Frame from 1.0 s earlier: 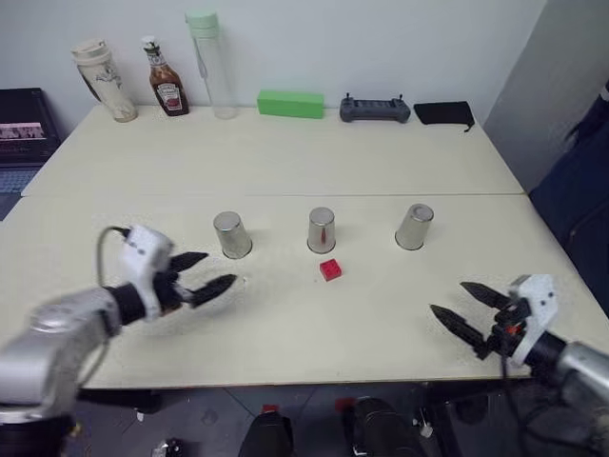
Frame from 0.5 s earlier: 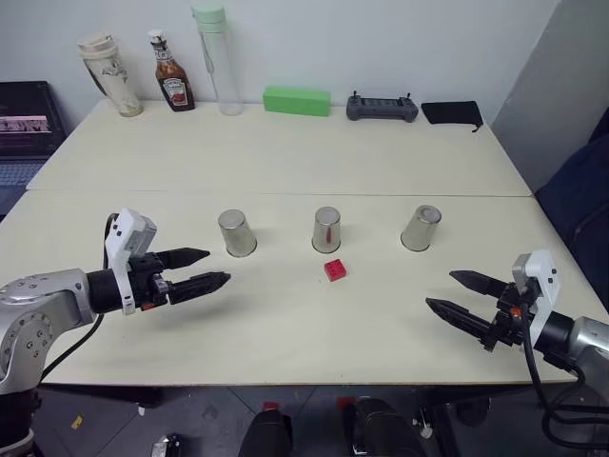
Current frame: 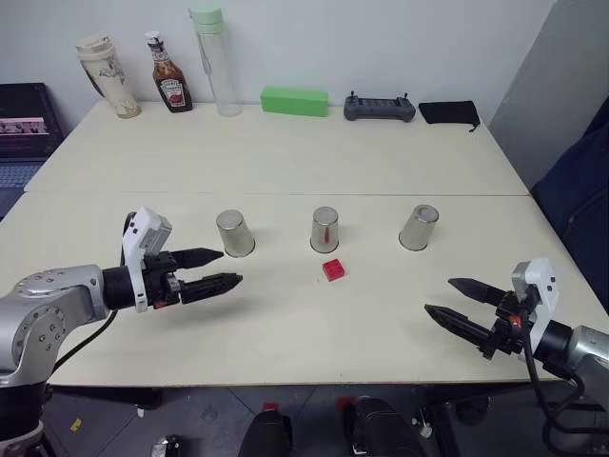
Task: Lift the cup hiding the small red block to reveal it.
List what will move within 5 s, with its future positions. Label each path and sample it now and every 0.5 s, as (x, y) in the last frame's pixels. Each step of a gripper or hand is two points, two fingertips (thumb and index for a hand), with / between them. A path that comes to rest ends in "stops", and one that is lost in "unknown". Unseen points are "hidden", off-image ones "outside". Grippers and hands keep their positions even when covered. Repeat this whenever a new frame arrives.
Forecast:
steel cup: (324, 229) (324, 229) (327, 237) (344, 262) (387, 247) hidden (423, 237) (423, 237) (423, 237) (434, 239) (451, 241)
steel cup: (419, 228) (419, 228) (419, 228) (409, 228) (359, 232) (319, 235) stops
left gripper: (225, 254)/(243, 277) (228, 254)/(246, 278) (228, 252)/(246, 276) (229, 252)/(246, 277) (230, 253)/(246, 278) (230, 253)/(246, 278) (234, 254)/(250, 278) (283, 255)/(294, 298) (300, 257)/(311, 303) stops
right gripper: (448, 281)/(424, 306) (444, 271)/(421, 296) (444, 268)/(420, 293) (444, 273)/(421, 298) (445, 275)/(422, 300) (446, 276)/(422, 301) (448, 281)/(423, 306) (456, 268)/(424, 286) (440, 243)/(409, 256) (447, 237)/(416, 246) (462, 237)/(433, 243)
hand on the left: outside outside outside outside outside (329, 232)/(302, 245) (381, 189)/(341, 243) outside outside outside outside
hand on the right: outside (501, 158)/(483, 154) (342, 243)/(311, 247) (360, 269)/(328, 274) (402, 253)/(371, 257) (438, 243)/(407, 247) (437, 245)/(405, 253) (561, 175)/(551, 175) outside outside outside

